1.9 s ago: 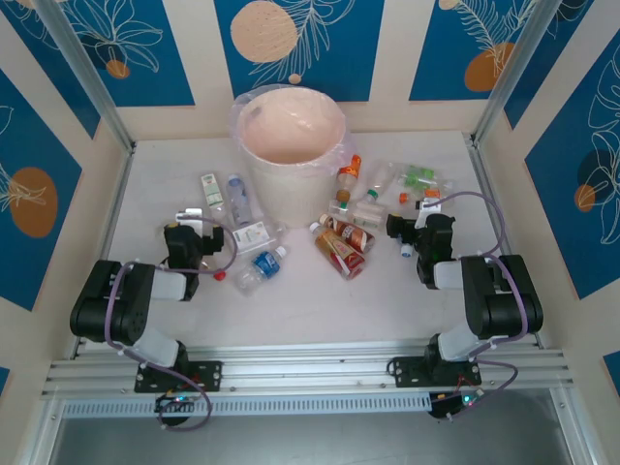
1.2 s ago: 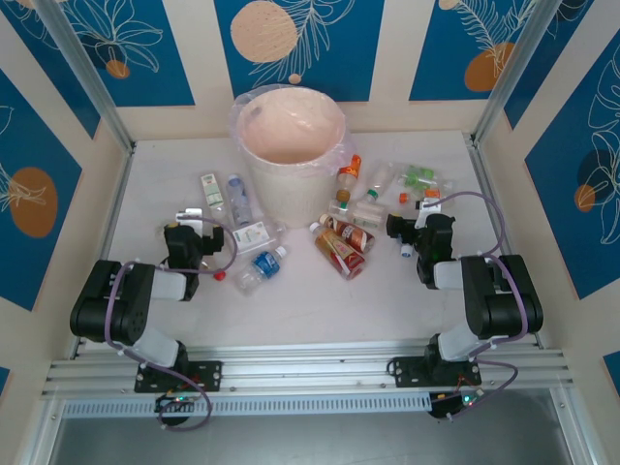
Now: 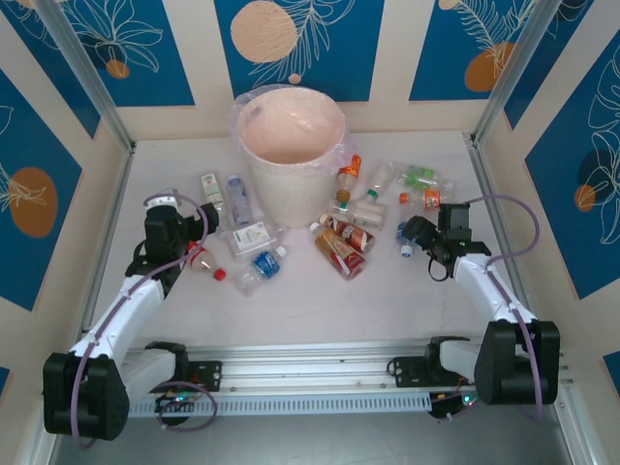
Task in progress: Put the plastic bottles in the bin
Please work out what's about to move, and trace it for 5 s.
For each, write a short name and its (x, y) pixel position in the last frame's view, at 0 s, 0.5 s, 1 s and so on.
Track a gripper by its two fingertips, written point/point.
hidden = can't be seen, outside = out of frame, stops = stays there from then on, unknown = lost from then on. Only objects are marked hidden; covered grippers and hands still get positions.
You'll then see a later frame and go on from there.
white bin with plastic liner: (293, 155) (293, 155) (293, 155) (293, 155) (293, 155) (293, 155) (305, 157) (313, 158) stops
blue-label water bottle: (410, 231) (410, 231) (411, 230) (414, 207) (363, 132) (312, 104) (316, 124) hidden hidden hidden hidden
brown coffee bottle: (350, 233) (350, 233) (350, 233) (350, 233) (350, 233) (350, 233) (357, 240) (361, 244) stops
clear bottle with green neck band: (360, 213) (360, 213) (360, 213) (360, 213) (360, 213) (360, 213) (371, 217) (378, 220) stops
orange-label bottle with gold cap: (348, 177) (348, 177) (348, 177) (348, 177) (348, 177) (348, 177) (357, 179) stops
robot's left gripper: (175, 220)/(207, 208) (179, 223)/(210, 211) (192, 226)/(221, 214) (213, 214)/(238, 205) (200, 229)/(226, 213) (191, 236)/(218, 217) (187, 237)/(214, 218) (182, 241)/(209, 221) (164, 262)/(192, 239) (186, 256)/(214, 234) (200, 219)/(230, 206)
robot's right gripper: (412, 229)/(439, 247) (400, 227)/(427, 241) (403, 231)/(423, 241) (406, 220)/(425, 229) (365, 142)/(384, 138) (298, 119)/(317, 114) (312, 138)/(333, 134) (317, 136)/(349, 130) (320, 128)/(359, 120) (358, 180)/(395, 171) (384, 186)/(422, 184)

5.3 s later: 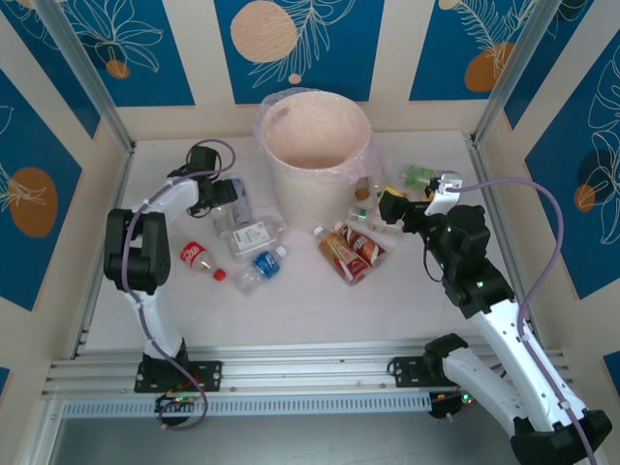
slim clear bottle with white label: (215, 200) (213, 199) (215, 173) (251, 125) (325, 91) (312, 106) hidden (323, 162) stops
robot's left gripper: (203, 206)/(228, 197) (206, 204)/(223, 199) (195, 171)/(211, 166) (239, 120)/(255, 121) (313, 92)/(329, 96) (295, 107)/(310, 107) (285, 116)/(322, 114) (291, 100)/(330, 100) (255, 150)/(293, 151) (190, 199)/(224, 184) (180, 212)/(211, 193)
robot's right gripper: (389, 188)/(426, 187) (392, 190)/(429, 190) (396, 191)/(433, 192) (391, 194)/(427, 192) (395, 196)/(431, 193) (397, 198)/(432, 196) (397, 201)/(433, 199) (403, 201)/(439, 204) (400, 207)/(433, 217) (374, 231)/(401, 239) (353, 244)/(382, 245)

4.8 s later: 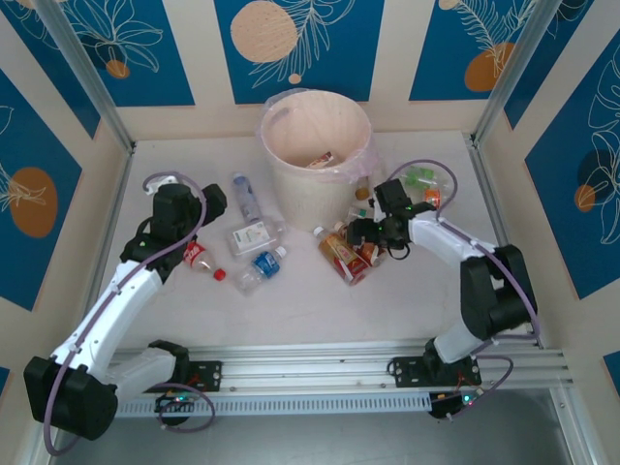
brown coffee bottle: (361, 244) (365, 245) (368, 245) (374, 241) (393, 201) (388, 145) (339, 116) (323, 126) (332, 156) stops
red and gold tea bottle: (342, 257) (330, 261) stops
robot's left gripper: (182, 210)/(213, 192) (179, 215)/(209, 196) (177, 220)/(206, 200) (176, 219)/(204, 197) (177, 218)/(203, 196) (174, 227)/(199, 204) (170, 234)/(194, 210) (164, 237)/(188, 213) (162, 240)/(185, 215) (160, 248)/(184, 222) (159, 254)/(184, 229)
robot's right gripper: (354, 238)/(382, 241) (353, 252)/(379, 251) (358, 253)/(376, 251) (364, 247)/(382, 244) (385, 213)/(403, 212) (373, 137)/(388, 132) (318, 109)/(335, 105) (316, 132)/(335, 126) (325, 132)/(352, 123) (316, 127)/(353, 117) (329, 138)/(369, 131)

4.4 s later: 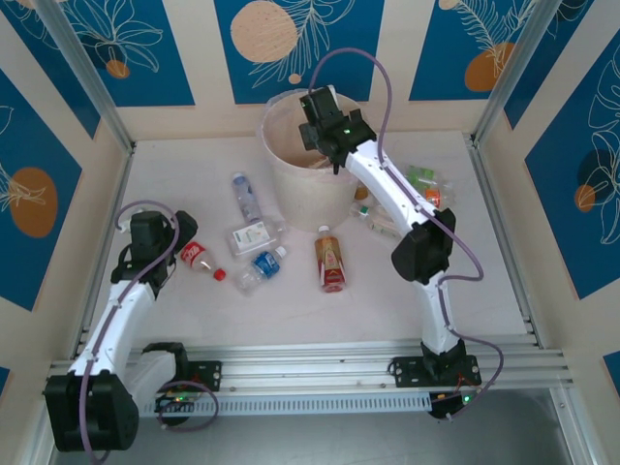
red-label cola bottle: (190, 252) (190, 252) (190, 252) (190, 252) (188, 246) (186, 241) (191, 221) (219, 178) hidden hidden hidden
robot's left gripper: (160, 247)/(184, 221) (158, 255)/(183, 230) (161, 255)/(186, 231) (162, 253)/(185, 229) (154, 246)/(170, 225) (162, 235)/(172, 222) (166, 213)/(177, 201) (203, 144)/(218, 139) (263, 76)/(279, 78) (280, 55)/(301, 58) (288, 98)/(306, 105)
robot's right gripper: (316, 131)/(350, 120) (325, 131)/(366, 124) (351, 177)/(387, 166) (384, 201)/(420, 198) (386, 200)/(420, 198) (377, 207)/(411, 203) (375, 214)/(408, 209) (390, 209)/(423, 213) (393, 207)/(424, 215) (394, 210)/(425, 218) (394, 214)/(425, 223)

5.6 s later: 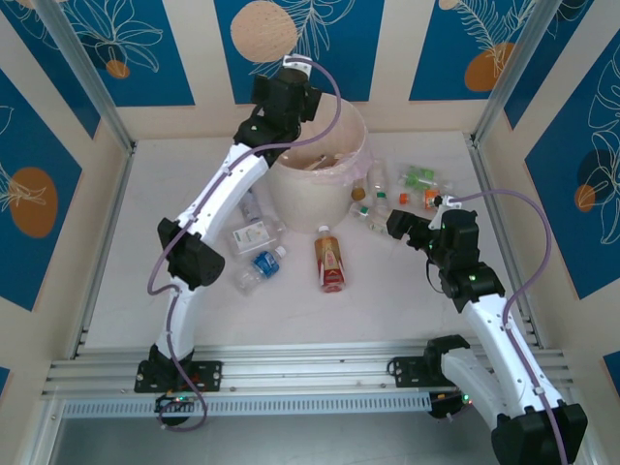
clear bottle with green neck band: (380, 220) (380, 220) (380, 220) (380, 220) (380, 220) (380, 224) (394, 207) (404, 180) (384, 146) (348, 119) (320, 132)
robot's left gripper: (267, 80)/(305, 90) (277, 102)/(316, 112) (257, 137)/(296, 143) (232, 162)/(271, 163) (211, 173)/(248, 168) (202, 180)/(238, 173) (199, 183)/(234, 174) (199, 189)/(232, 178) (193, 196)/(225, 184) (187, 199)/(219, 185) (183, 205)/(215, 191)
robot's right gripper: (396, 214)/(428, 223) (393, 220)/(423, 231) (381, 217)/(411, 218) (375, 224)/(399, 211) (373, 235)/(390, 216) (377, 238)/(389, 224) (385, 242)/(397, 232) (398, 195)/(415, 188) (384, 152)/(400, 142) (334, 137)/(344, 120) (320, 153)/(325, 137)

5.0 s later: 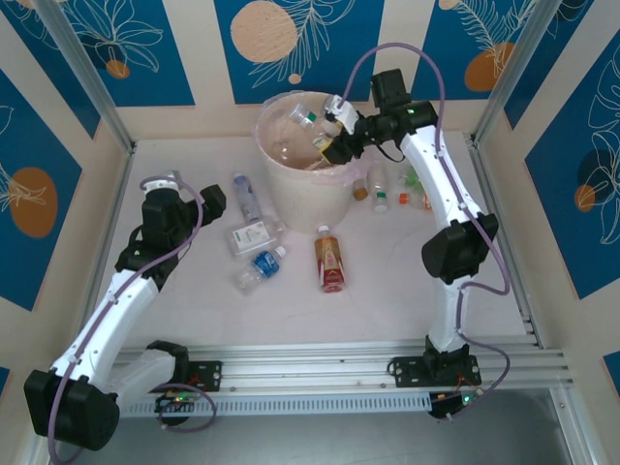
white bin with plastic liner: (312, 160) (322, 171) stops
slim clear bottle with white label: (316, 164) (327, 177) stops
red-label cola bottle: (290, 155) (299, 165) stops
blue-label water bottle: (260, 270) (260, 270) (260, 270) (260, 270) (260, 270) (260, 270) (262, 272) (265, 264) (245, 227) (250, 155) (302, 112)
red and gold tea bottle: (329, 261) (333, 278) stops
robot's left gripper: (183, 205)/(215, 190) (181, 206)/(212, 191) (184, 215)/(215, 199) (197, 228)/(229, 215) (234, 254)/(267, 256) (237, 277)/(267, 286) (248, 282)/(270, 290) (256, 273)/(275, 279) (238, 240)/(260, 242) (246, 167)/(269, 167) (305, 122)/(327, 129)
robot's right gripper: (320, 153)/(326, 137) (310, 178)/(315, 155) (315, 138)/(338, 110) (374, 170)/(412, 166) (402, 202)/(436, 211) (403, 202)/(437, 212) (401, 201)/(434, 212) (398, 202)/(431, 211) stops

